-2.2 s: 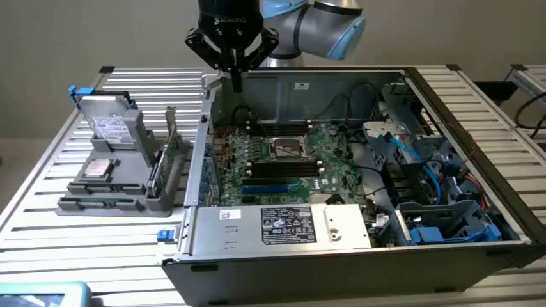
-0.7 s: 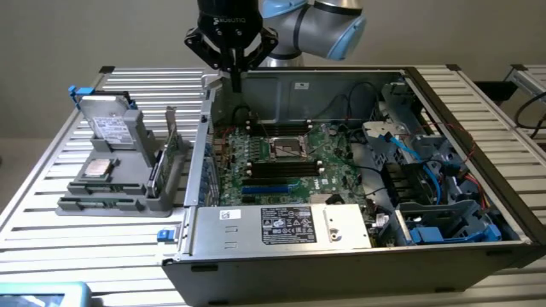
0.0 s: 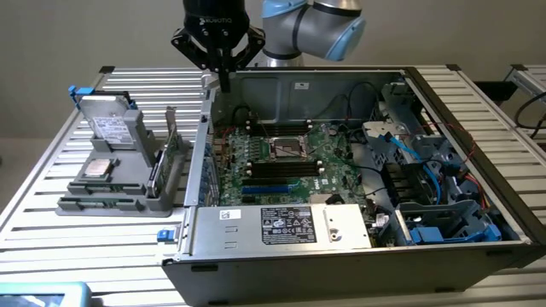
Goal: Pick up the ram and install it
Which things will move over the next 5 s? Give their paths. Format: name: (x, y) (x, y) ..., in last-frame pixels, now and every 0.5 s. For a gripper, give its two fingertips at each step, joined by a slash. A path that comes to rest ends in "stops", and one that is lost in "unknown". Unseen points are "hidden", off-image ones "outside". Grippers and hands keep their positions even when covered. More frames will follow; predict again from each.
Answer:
gripper: (226, 90)/(225, 90) (216, 91)/(215, 91) (206, 94)/(206, 94) (196, 97)/(196, 97) (185, 101)/(185, 101) (173, 104)/(172, 104) (160, 107)/(159, 107) (148, 111)/(147, 111) (138, 117)/(137, 117) (128, 122)/(127, 122) (118, 125)/(117, 125)

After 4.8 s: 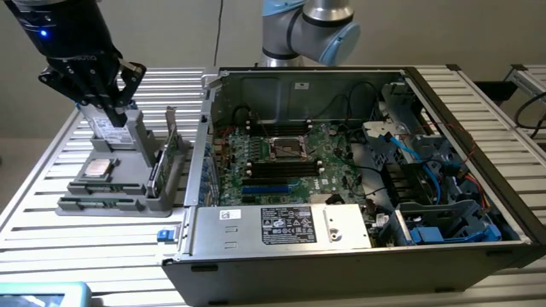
gripper: (121, 124)/(121, 124) (114, 127)/(114, 127) (111, 128)/(111, 128) (105, 130)/(105, 130) (98, 133)/(98, 133) (97, 133)/(97, 133) (93, 133)/(93, 133) (90, 132)/(90, 132) stops

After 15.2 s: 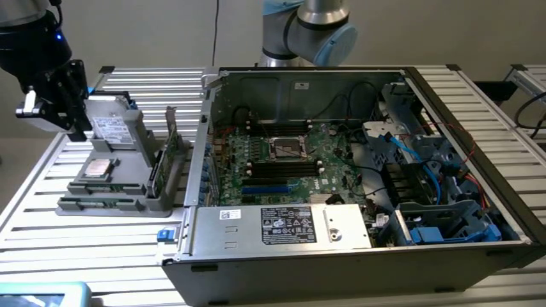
gripper: (85, 133)/(81, 139) (85, 132)/(77, 145) (84, 136)/(77, 150) (86, 141)/(78, 156) (87, 148)/(80, 163) (88, 155)/(80, 170) (90, 160)/(82, 175) (92, 164)/(85, 179) (94, 168)/(87, 183) (96, 172)/(89, 187) (98, 176)/(91, 191)

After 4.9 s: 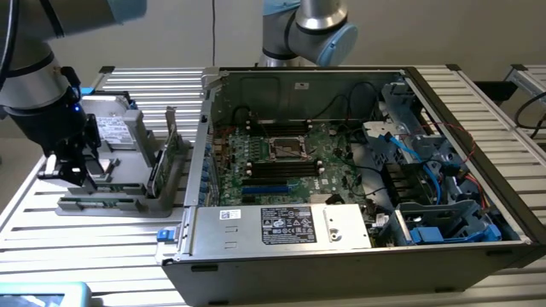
green RAM stick: (100, 203) (100, 203) (100, 203) (100, 203) (100, 203) (100, 203) (100, 203) (100, 203) (100, 202) (97, 197) (94, 192)
gripper: (98, 175)/(91, 190) (99, 180)/(92, 195) (101, 183)/(95, 198) (103, 186)/(97, 201) (105, 189)/(99, 204) (107, 191)/(101, 206) (109, 194)/(103, 209) (109, 198)/(105, 207) (107, 202)/(107, 203) (103, 196)/(103, 198) (98, 189)/(98, 191)

